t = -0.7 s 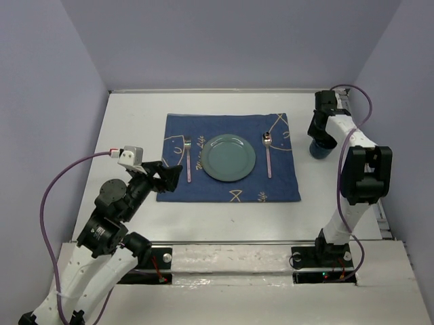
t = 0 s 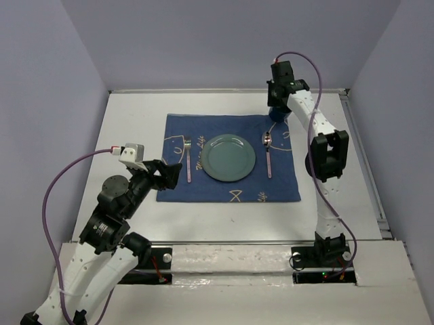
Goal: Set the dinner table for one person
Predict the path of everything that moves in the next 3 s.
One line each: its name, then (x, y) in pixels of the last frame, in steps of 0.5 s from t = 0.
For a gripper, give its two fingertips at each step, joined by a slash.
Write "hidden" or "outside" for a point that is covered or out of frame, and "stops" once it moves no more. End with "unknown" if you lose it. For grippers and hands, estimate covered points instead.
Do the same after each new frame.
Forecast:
dark blue mug: (279, 110) (276, 117) stops
robot's left gripper: (161, 160)/(181, 163) (160, 160)/(180, 162) (160, 160)/(180, 162) (160, 160)/(179, 162) (160, 159)/(179, 162) (156, 158)/(178, 160) (132, 154)/(156, 153)
robot's right gripper: (275, 103)/(275, 103) (271, 112)/(271, 112) (271, 113)/(271, 113) (269, 115)/(272, 115) (265, 108)/(284, 108) (306, 100)/(328, 101) (290, 162)/(306, 162)

